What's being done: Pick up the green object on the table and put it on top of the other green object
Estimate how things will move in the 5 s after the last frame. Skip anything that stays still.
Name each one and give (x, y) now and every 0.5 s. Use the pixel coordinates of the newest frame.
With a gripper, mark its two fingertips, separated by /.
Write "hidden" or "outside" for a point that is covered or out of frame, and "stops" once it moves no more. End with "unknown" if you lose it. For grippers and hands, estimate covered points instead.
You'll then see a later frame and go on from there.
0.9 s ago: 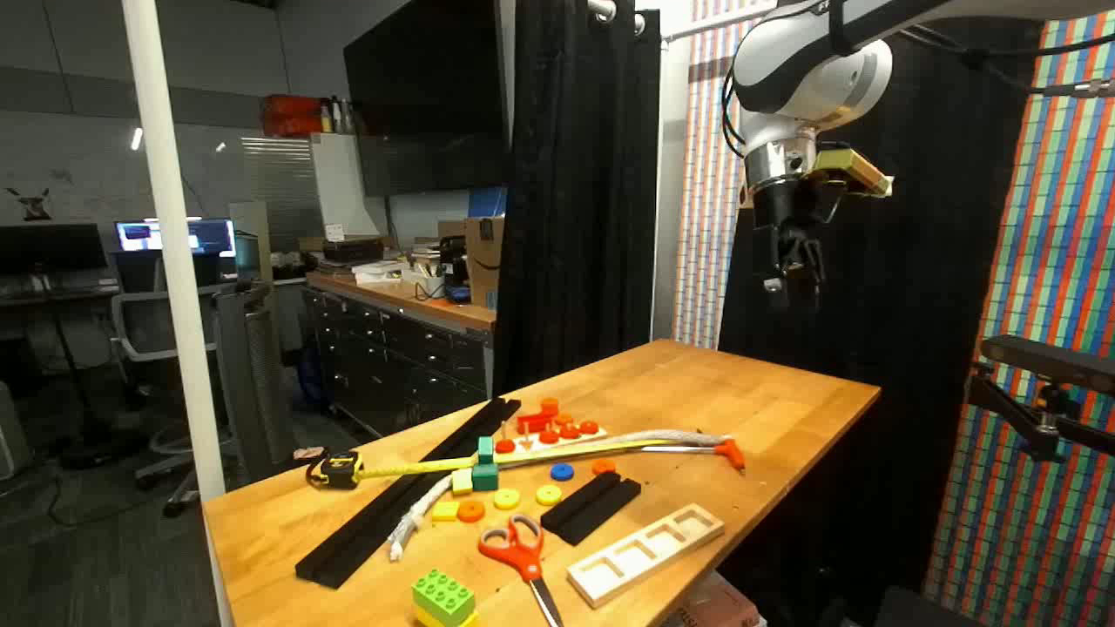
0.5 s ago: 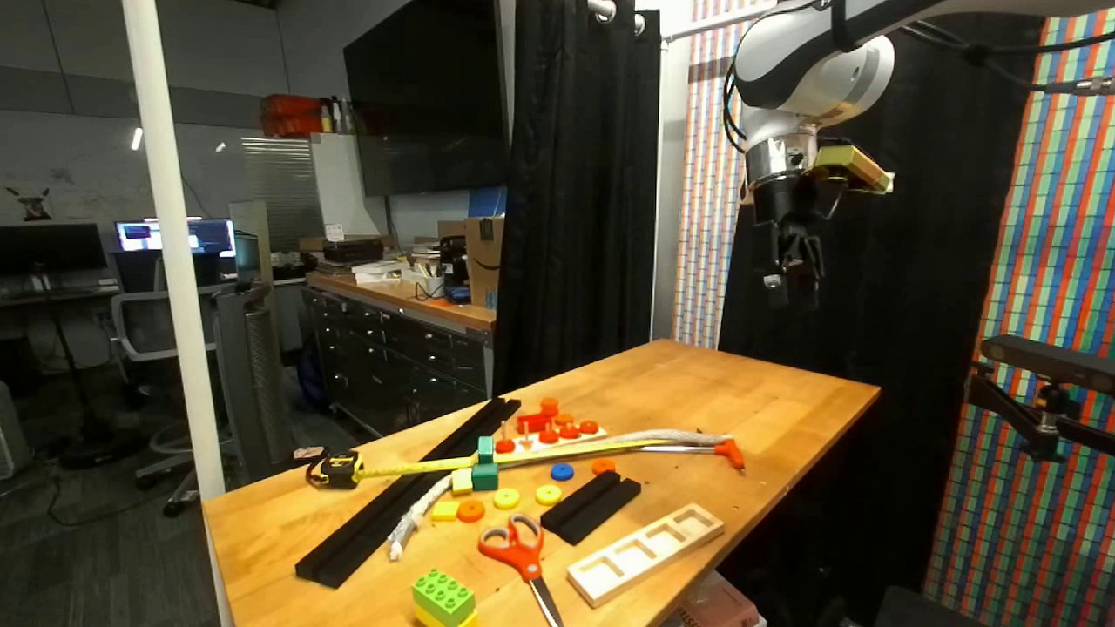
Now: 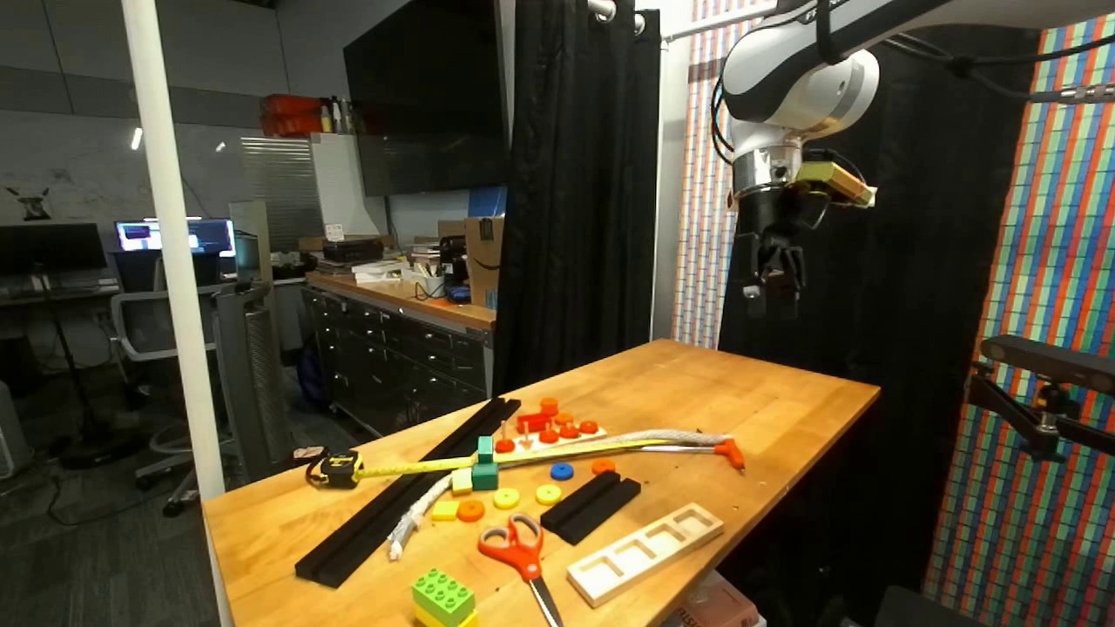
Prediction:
gripper: (792, 319)/(762, 318) (707, 354)/(667, 355) (625, 417)/(578, 423) (582, 434)/(534, 441) (549, 438)/(501, 444) (515, 445)/(466, 450) (506, 447)/(457, 450) (501, 450)/(460, 453) (491, 452)/(475, 454) (503, 446)/(488, 448) (504, 442)/(489, 444)

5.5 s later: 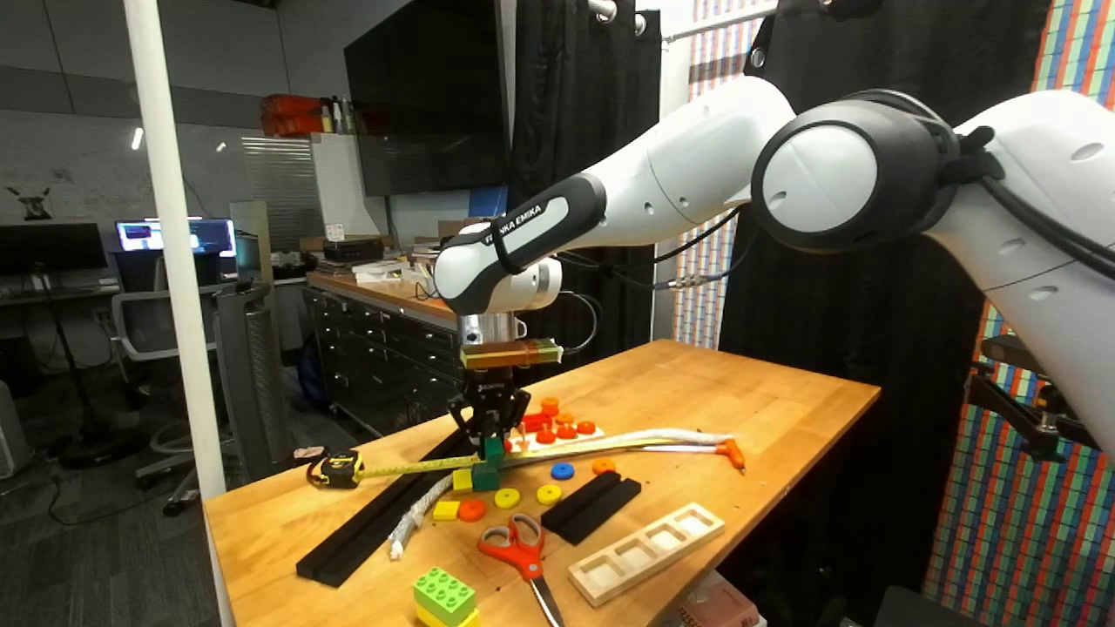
gripper: (501, 454)/(485, 457) (496, 460)/(480, 463) (499, 464)/(484, 467) (498, 461)/(482, 464) (497, 459)/(478, 463) (510, 455)/(464, 466) (508, 433)/(457, 443) (532, 361)/(480, 374) (600, 308)/(548, 320) (705, 322)/(657, 331) (818, 373)/(791, 387)

